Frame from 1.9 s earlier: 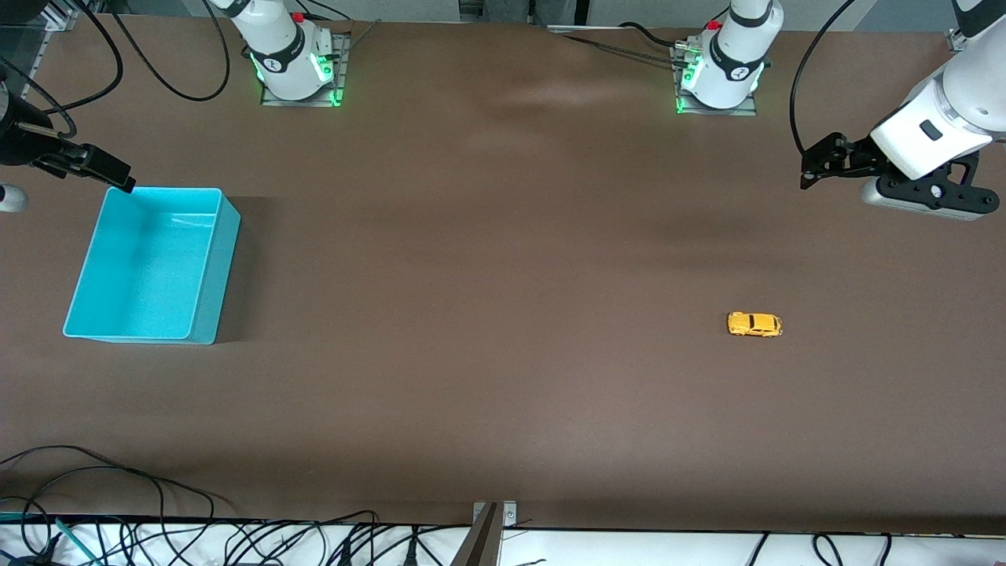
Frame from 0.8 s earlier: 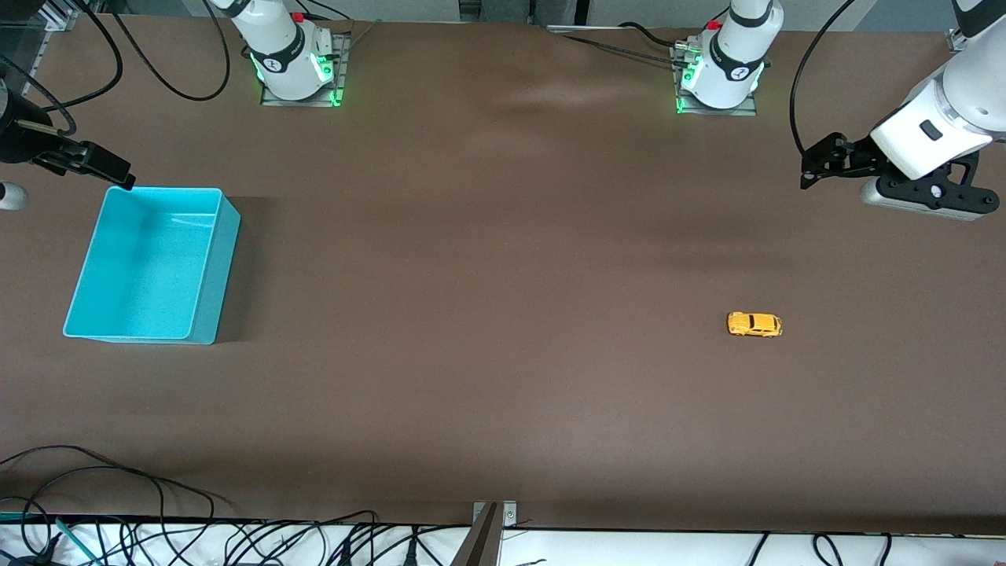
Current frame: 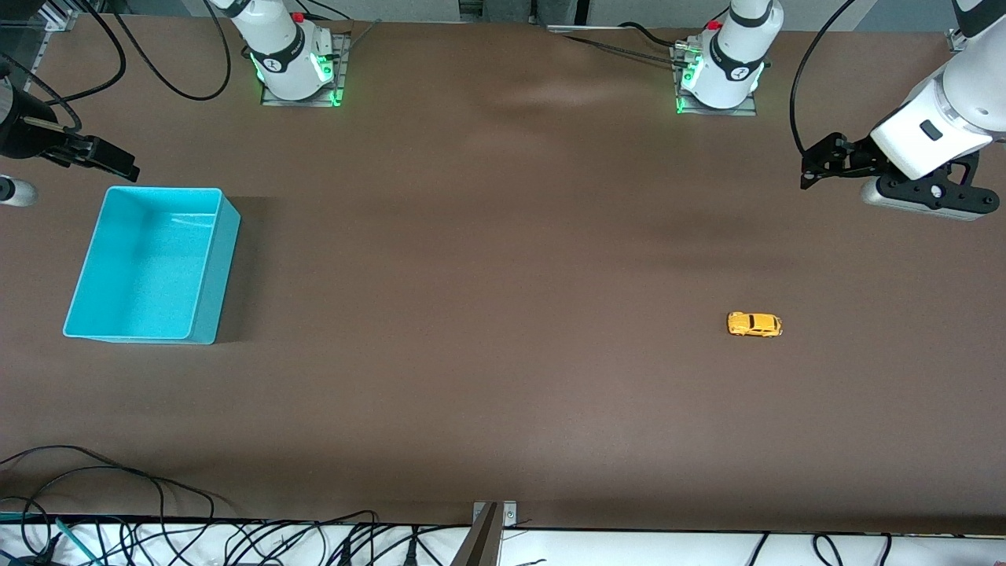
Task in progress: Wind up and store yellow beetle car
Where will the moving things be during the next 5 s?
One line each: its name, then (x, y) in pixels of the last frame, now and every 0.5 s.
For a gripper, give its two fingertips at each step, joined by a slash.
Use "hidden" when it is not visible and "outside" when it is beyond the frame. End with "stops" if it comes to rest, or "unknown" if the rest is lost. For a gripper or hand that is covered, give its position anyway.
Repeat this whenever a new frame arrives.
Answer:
robot's left gripper: (806, 183)/(867, 193) (806, 183)/(867, 193) (806, 183)/(867, 193) (806, 183)/(867, 193) (811, 184)/(872, 194) (812, 184)/(873, 194) (816, 191)/(873, 211) (809, 242)/(850, 278) (784, 271)/(812, 313) (767, 283)/(780, 325) (764, 300)/(768, 340)

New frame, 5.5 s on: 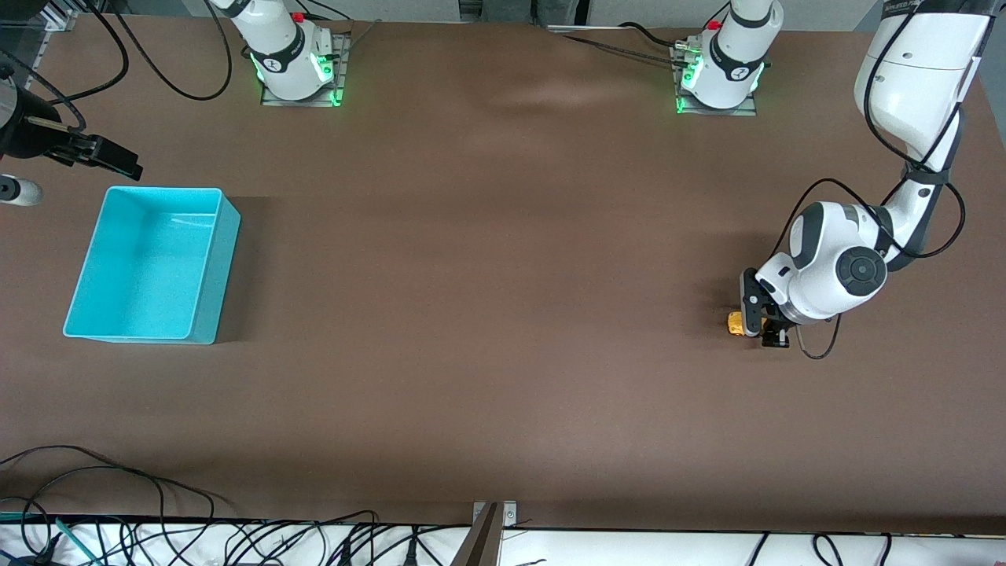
yellow beetle toy car: (754, 324) (766, 323) (778, 323) (798, 322) (832, 322) (857, 322) stops
robot's left gripper: (759, 307)/(762, 337) (759, 314)/(760, 334) (767, 314)/(768, 333) (807, 314)/(810, 333) (839, 314)/(842, 333) (866, 313)/(870, 332) stops

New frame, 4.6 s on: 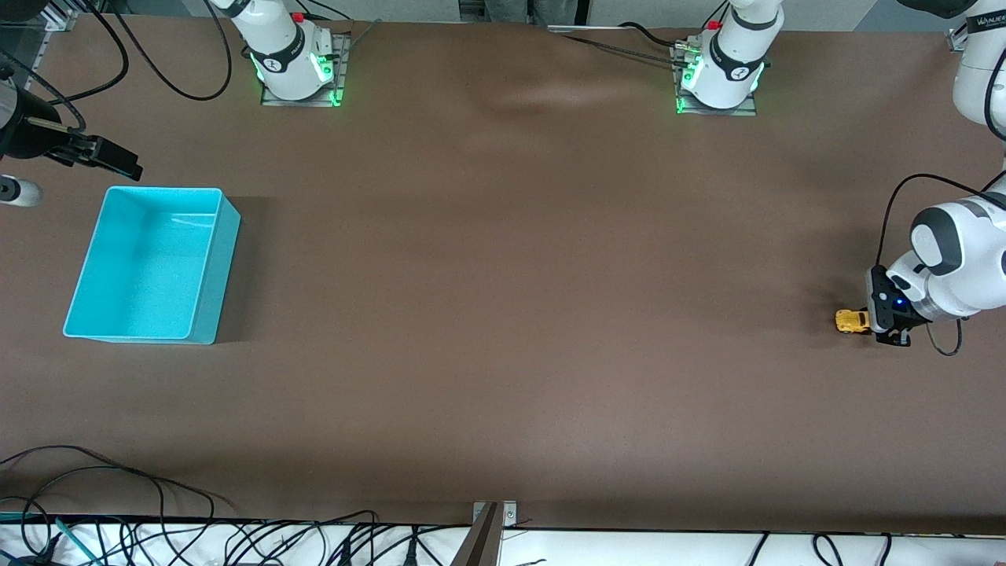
yellow beetle toy car: (861, 322) (856, 322) (827, 319) (657, 315) (386, 314) (281, 322) (256, 324) stops
robot's left gripper: (868, 313)/(871, 332) (868, 313)/(871, 332) (856, 305)/(858, 343) (876, 298)/(876, 342) (892, 288)/(893, 338) (874, 286)/(875, 336) (864, 278)/(876, 329) (812, 268)/(844, 314) (775, 260)/(826, 293) (793, 214)/(854, 227) (804, 192)/(864, 200)
robot's right gripper: (76, 161)/(136, 174) (76, 161)/(136, 174) (76, 161)/(136, 174) (76, 161)/(136, 174) (76, 161)/(135, 174) (75, 161)/(135, 174) (87, 185)/(147, 180) (146, 281)/(189, 247) (208, 323)/(226, 280) (234, 332)/(245, 290) (242, 340)/(251, 300)

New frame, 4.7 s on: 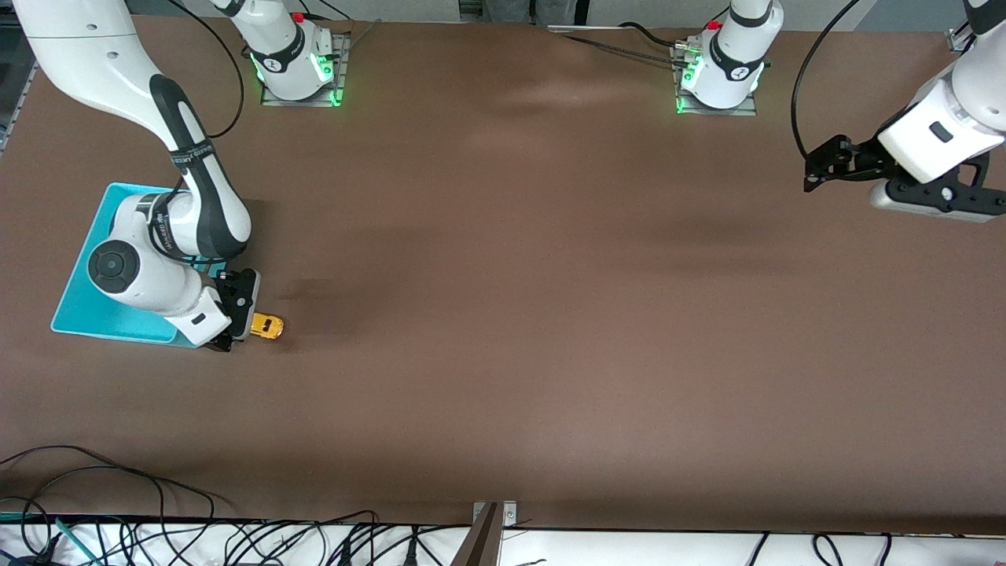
yellow beetle toy car: (256, 324) (256, 324) (256, 324) (233, 312) (192, 291) (167, 273) (157, 262) (165, 259) (172, 256) stops
robot's left gripper: (809, 186)/(872, 195) (803, 195)/(861, 202) (810, 196)/(867, 202) (784, 192)/(842, 199) (796, 185)/(854, 191) (802, 189)/(861, 194) stops
robot's right gripper: (239, 338)/(248, 297) (246, 341)/(254, 301) (252, 333)/(257, 312) (247, 338)/(252, 318) (189, 302)/(197, 280) (141, 280)/(149, 259) (152, 266)/(159, 248) (166, 264)/(173, 246) (159, 275)/(171, 241) (119, 276)/(146, 234) (52, 230)/(105, 200)

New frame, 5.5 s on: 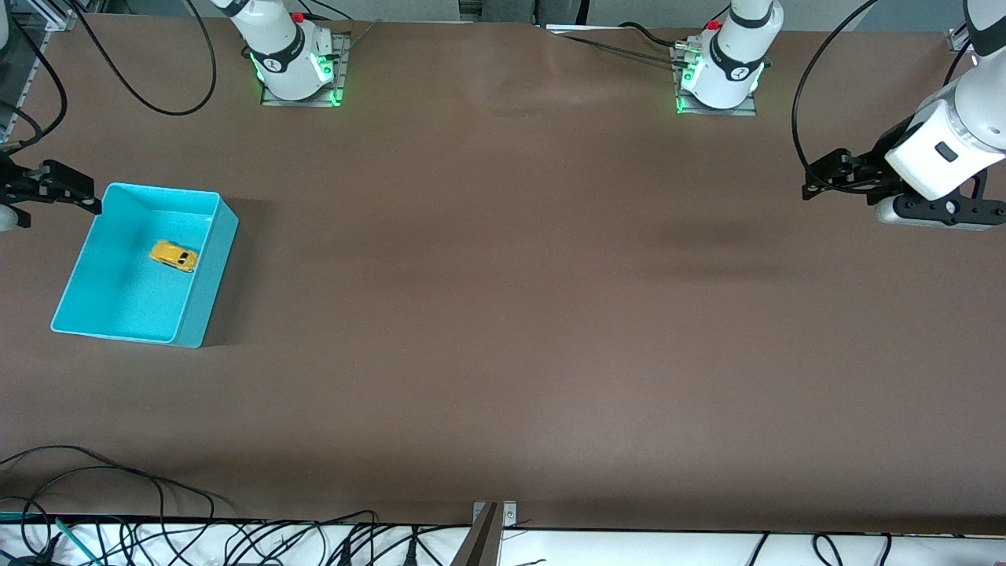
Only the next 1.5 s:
robot's right gripper: (35, 220)/(99, 209) (52, 213)/(114, 207) (54, 196)/(118, 193) (69, 197)/(131, 196)

